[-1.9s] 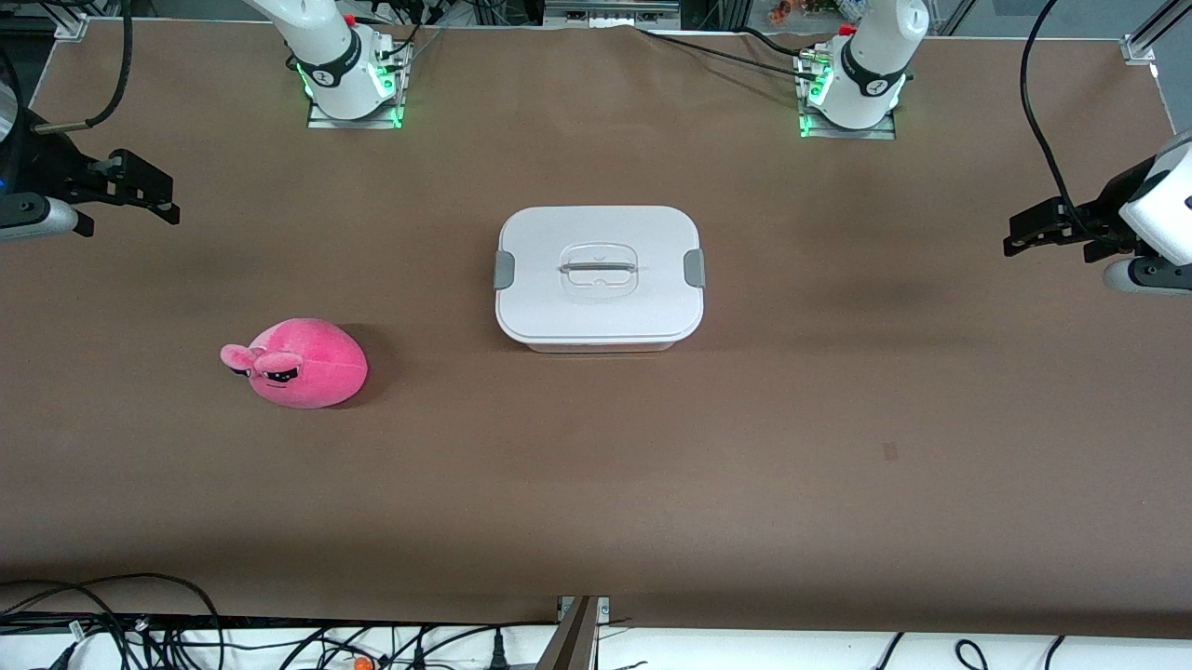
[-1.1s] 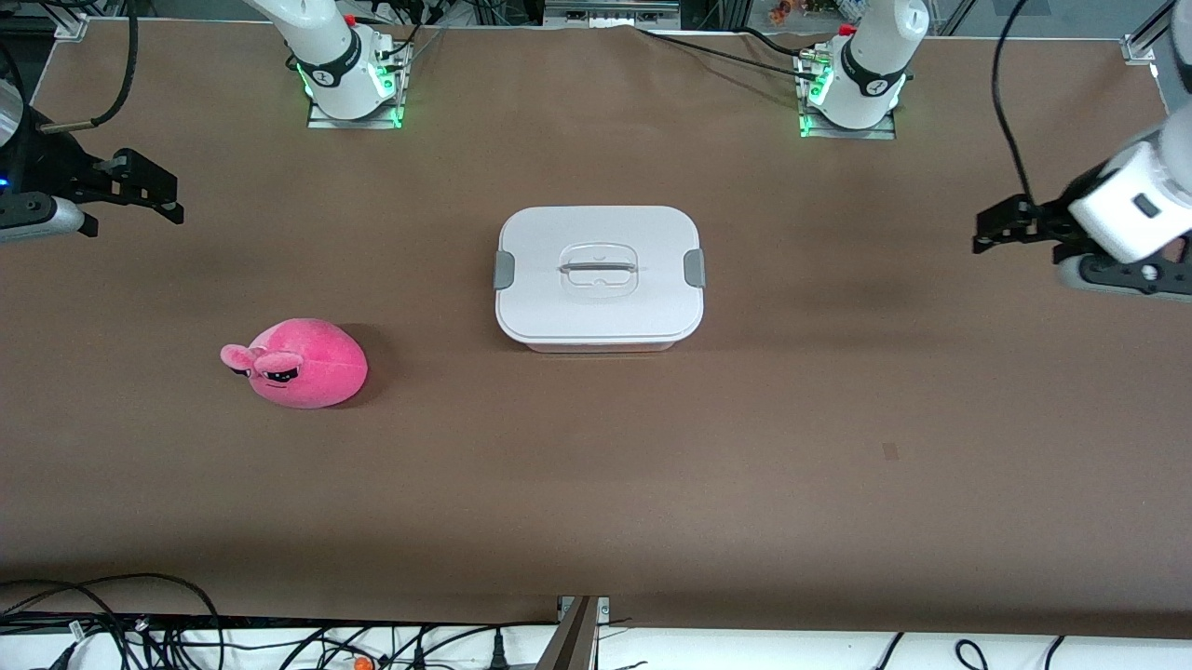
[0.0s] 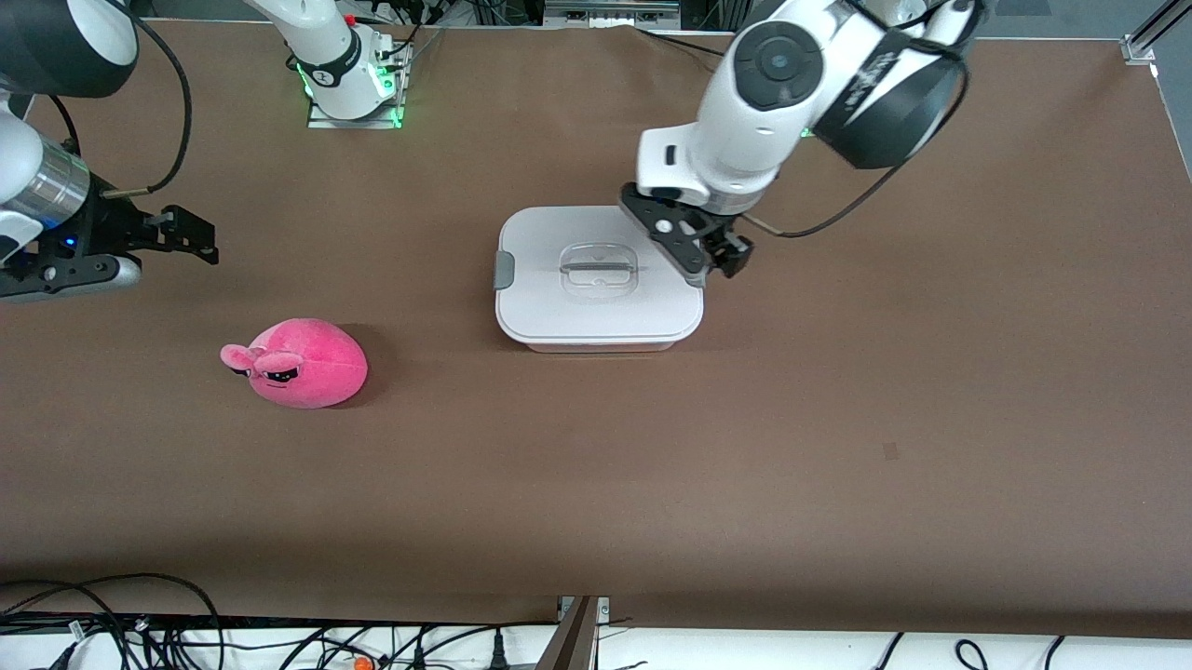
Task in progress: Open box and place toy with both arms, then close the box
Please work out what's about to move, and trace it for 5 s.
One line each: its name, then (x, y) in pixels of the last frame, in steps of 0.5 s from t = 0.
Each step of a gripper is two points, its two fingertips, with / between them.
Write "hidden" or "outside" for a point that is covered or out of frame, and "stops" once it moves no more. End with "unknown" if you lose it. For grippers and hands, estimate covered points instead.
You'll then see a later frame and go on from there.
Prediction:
white box lid with grey clips: (598, 274) (598, 274) (598, 274) (598, 274) (598, 277) (605, 279) (725, 343) (880, 370) (981, 370) (994, 365) (993, 365)
pink plush toy: (300, 363) (300, 363) (300, 363) (300, 363) (303, 364) (307, 366) (305, 367) (325, 349) (402, 330) (489, 299) (542, 266)
robot's left gripper: (661, 221)/(704, 268) (611, 235)/(623, 289) (593, 234)/(598, 284) (595, 240)/(598, 287) (599, 265)/(599, 276) (602, 265)/(602, 269) (722, 315)/(724, 319) (918, 368)/(922, 372) (1004, 354)/(1008, 357) (1022, 350)/(1026, 354) (1020, 350)/(1023, 353)
robot's right gripper: (142, 268)/(213, 258) (186, 302)/(248, 294) (197, 312)/(258, 304) (235, 336)/(290, 330) (244, 349)/(298, 343) (267, 352)/(287, 350) (272, 354)/(276, 353) (272, 341)/(276, 340) (371, 317)/(374, 315) (480, 274)/(483, 271) (546, 242)/(548, 239)

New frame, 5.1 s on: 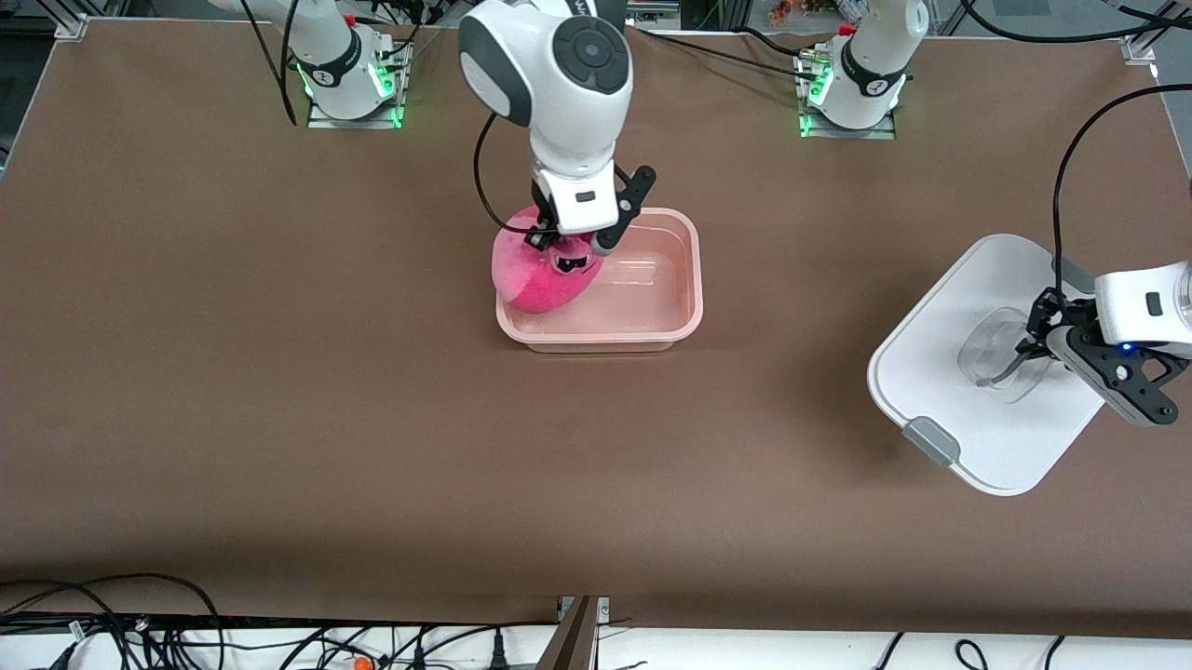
white box lid with grey clips: (993, 365) (991, 365) (990, 365) (989, 365) (989, 365) (989, 365) (989, 365) (988, 365) (941, 358) (794, 327) (661, 282)
pink plush toy: (548, 262) (551, 270) (554, 277) (561, 284) (579, 287) (598, 291) (613, 294) (613, 294) (613, 294) (613, 294) hidden
robot's left gripper: (1019, 350)/(1023, 353) (1017, 350)/(1021, 353) (1016, 349)/(1020, 353) (1016, 349)/(1020, 353) (1015, 349)/(1019, 353) (1015, 349)/(1019, 353) (1015, 349)/(1019, 353) (1014, 349)/(1018, 353) (985, 348)/(989, 351) (780, 315)/(782, 320) (657, 262)/(658, 266)
robot's right gripper: (548, 241)/(550, 238) (556, 232)/(558, 229) (562, 249)/(563, 246) (564, 273)/(565, 270) (586, 286)/(586, 283) (607, 290)/(614, 268) (613, 293)/(635, 252) (444, 335)/(501, 291) (297, 264)/(372, 237) (216, 210)/(290, 190) (175, 207)/(252, 197)

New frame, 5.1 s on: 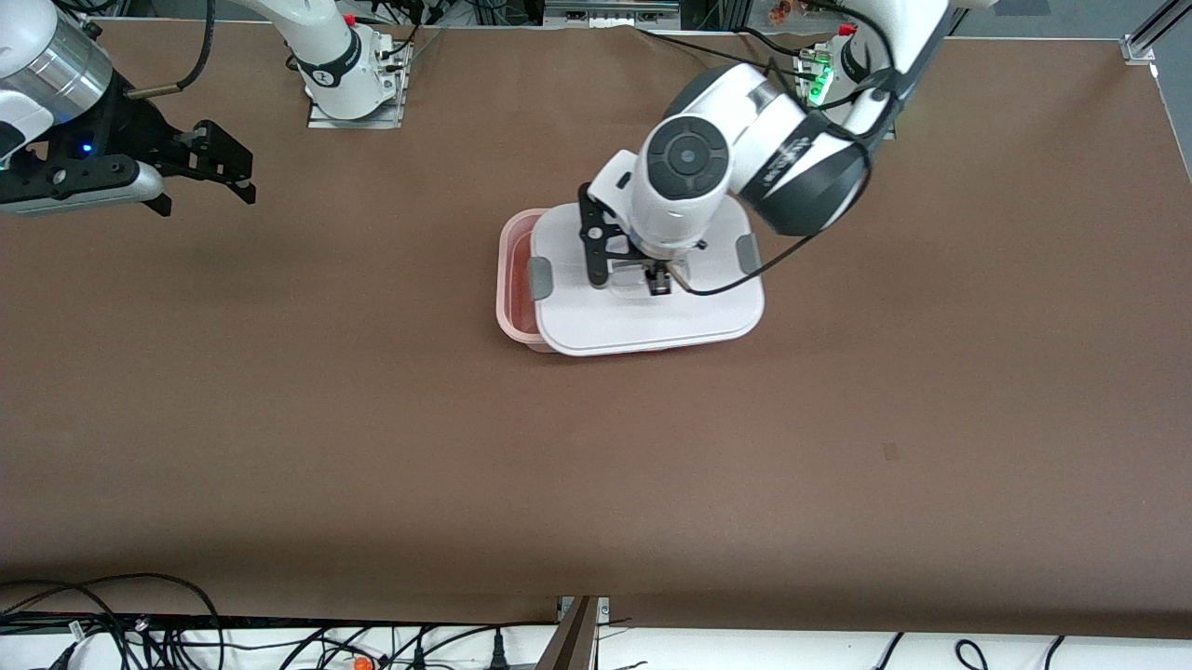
white box lid with grey clips: (646, 277) (607, 274) stops
robot's left gripper: (648, 262)/(648, 266) (608, 261)/(608, 265) (598, 264)/(598, 268) (595, 262)/(595, 266) (599, 261)/(599, 265) (600, 263)/(600, 267) (599, 268)/(599, 272) (591, 252)/(596, 289) (773, 288)/(816, 346) (995, 325)/(1079, 358) (1006, 284)/(1083, 279)
robot's right gripper: (172, 209)/(249, 198) (150, 215)/(228, 207) (128, 218)/(207, 214) (126, 222)/(204, 218) (114, 221)/(194, 218) (119, 230)/(199, 227) (120, 235)/(199, 232) stops

